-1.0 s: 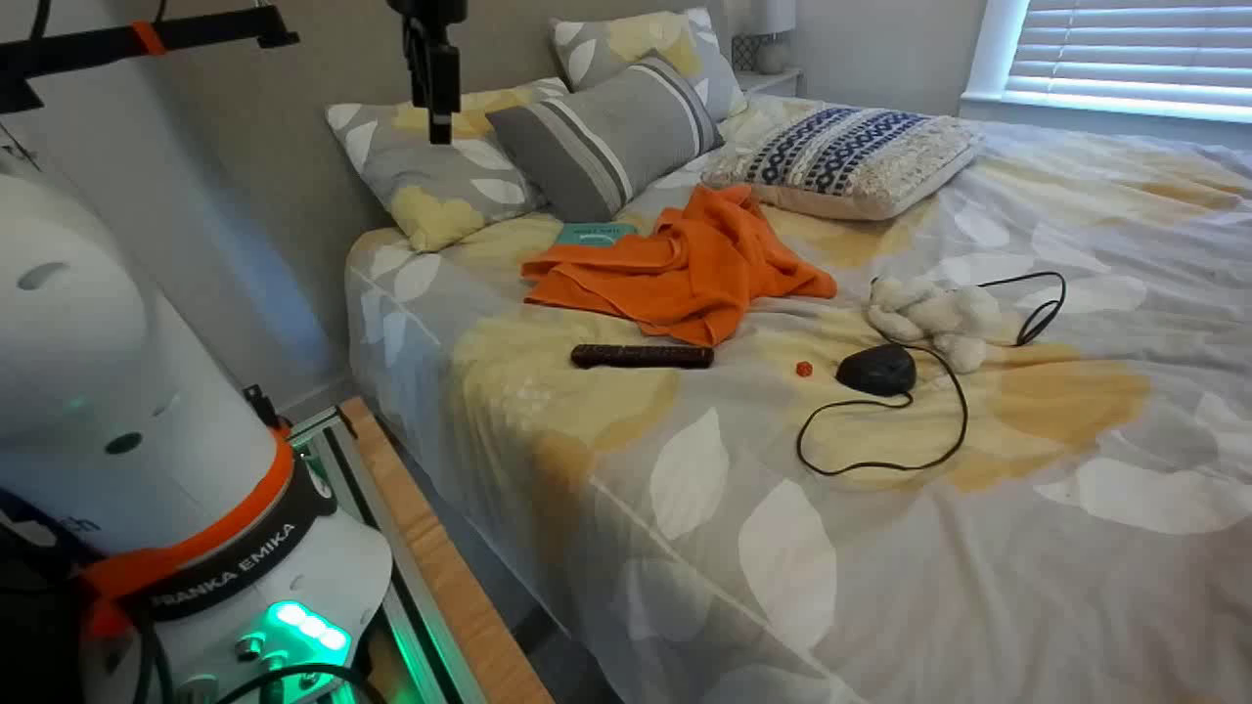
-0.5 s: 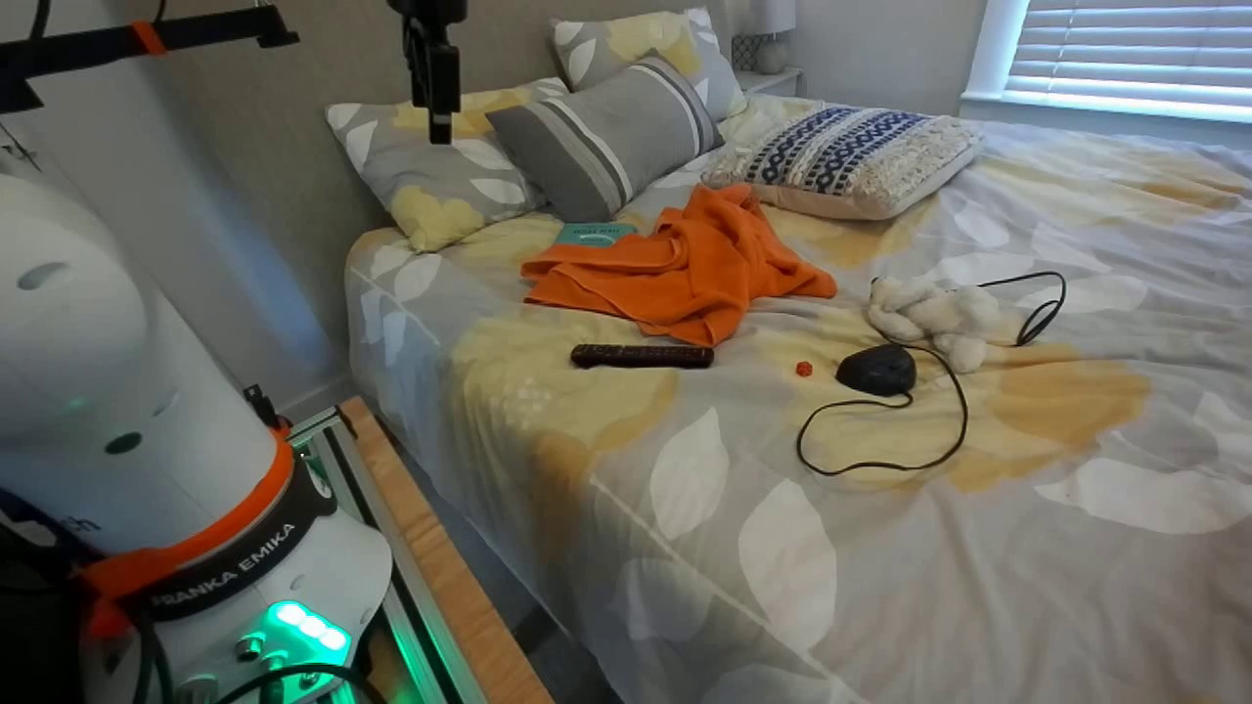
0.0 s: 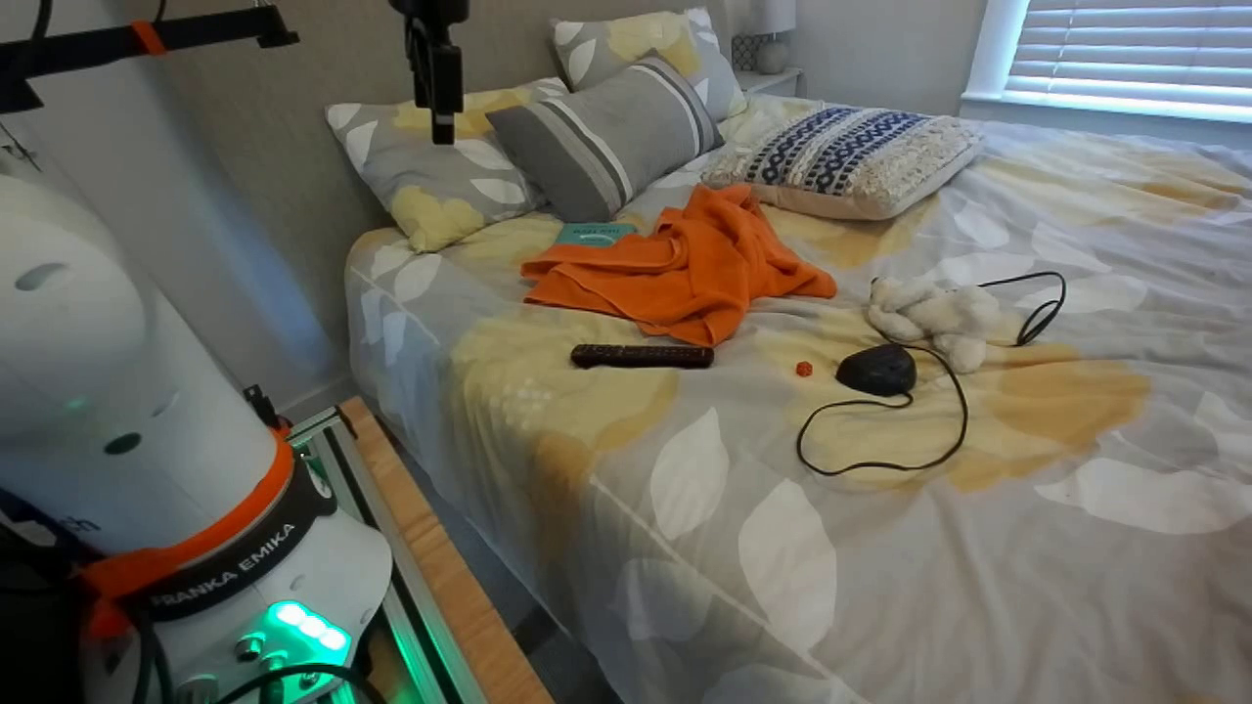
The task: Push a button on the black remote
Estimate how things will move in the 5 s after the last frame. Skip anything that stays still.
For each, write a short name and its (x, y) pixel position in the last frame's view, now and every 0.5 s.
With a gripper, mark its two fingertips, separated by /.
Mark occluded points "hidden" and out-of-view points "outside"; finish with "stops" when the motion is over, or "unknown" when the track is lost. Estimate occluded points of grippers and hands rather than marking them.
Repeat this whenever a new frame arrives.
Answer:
gripper: (447, 144)/(429, 111) (532, 203)/(513, 173) (607, 258)/(588, 241) (626, 295)/(624, 294) (654, 318)/(653, 318) (654, 317)/(654, 317) (656, 329)/(656, 329) (664, 343)/(664, 343) stops

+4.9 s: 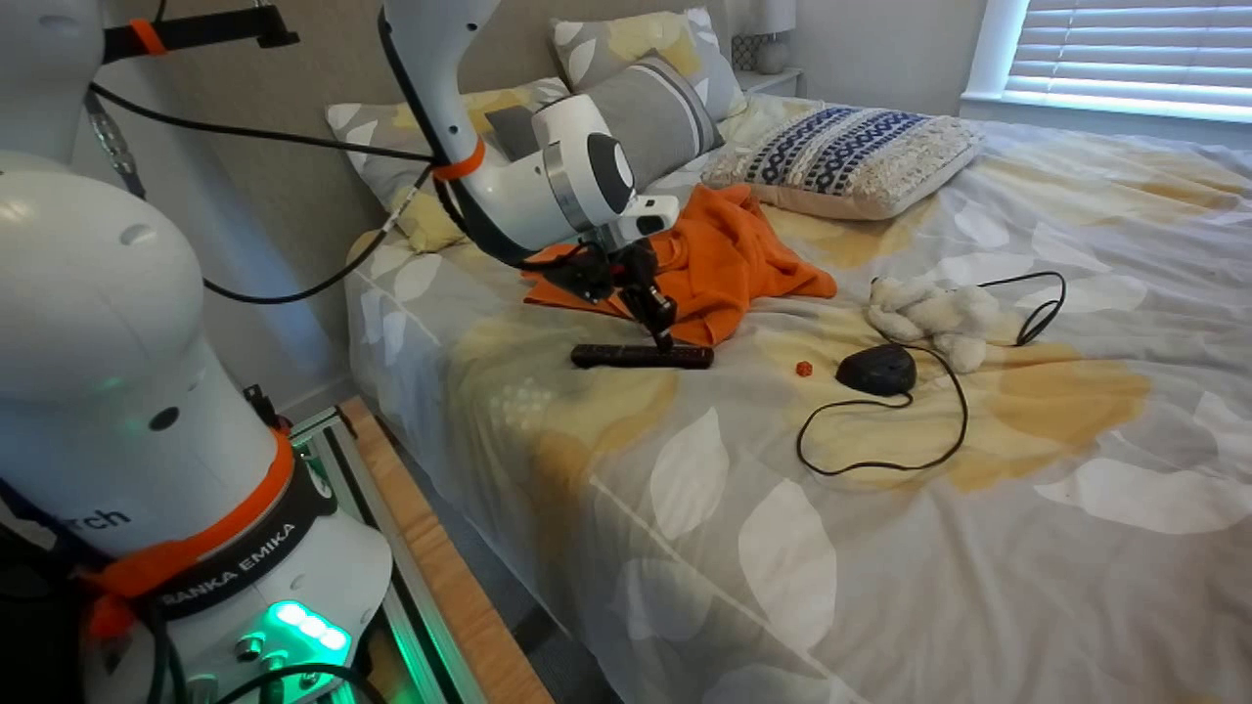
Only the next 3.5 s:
gripper: (666, 346)/(666, 345) (665, 351)/(665, 351) (665, 357)/(665, 357) (666, 352)/(666, 352) (673, 322)/(673, 322) (653, 275)/(644, 271) (606, 269)/(572, 254) (618, 220)/(571, 198)

